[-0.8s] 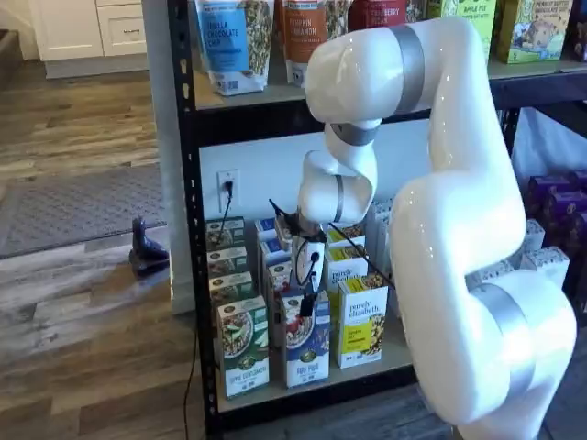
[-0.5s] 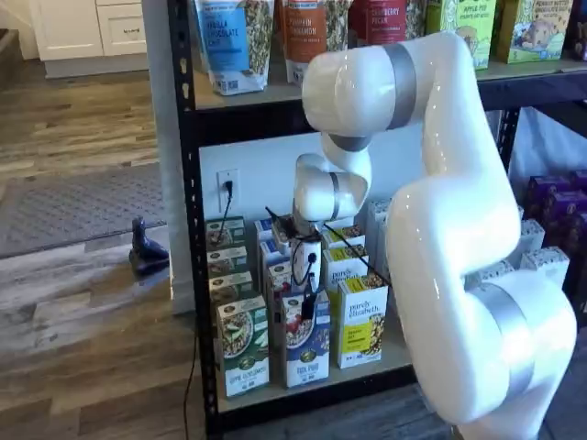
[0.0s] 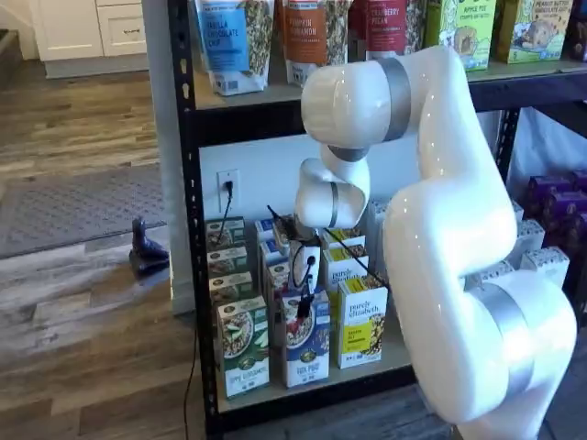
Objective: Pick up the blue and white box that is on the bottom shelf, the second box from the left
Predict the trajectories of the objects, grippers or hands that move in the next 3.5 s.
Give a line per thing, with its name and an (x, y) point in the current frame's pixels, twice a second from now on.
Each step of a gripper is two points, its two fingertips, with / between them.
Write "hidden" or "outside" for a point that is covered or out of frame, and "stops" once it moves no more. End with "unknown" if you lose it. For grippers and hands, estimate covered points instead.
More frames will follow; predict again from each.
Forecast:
robot gripper: (303, 318)/(300, 291) (303, 321)/(298, 293) (304, 326)/(297, 298) (306, 332)/(298, 305) (307, 334)/(299, 307) (307, 334)/(300, 311) (307, 335)/(301, 313) (307, 335)/(302, 315)

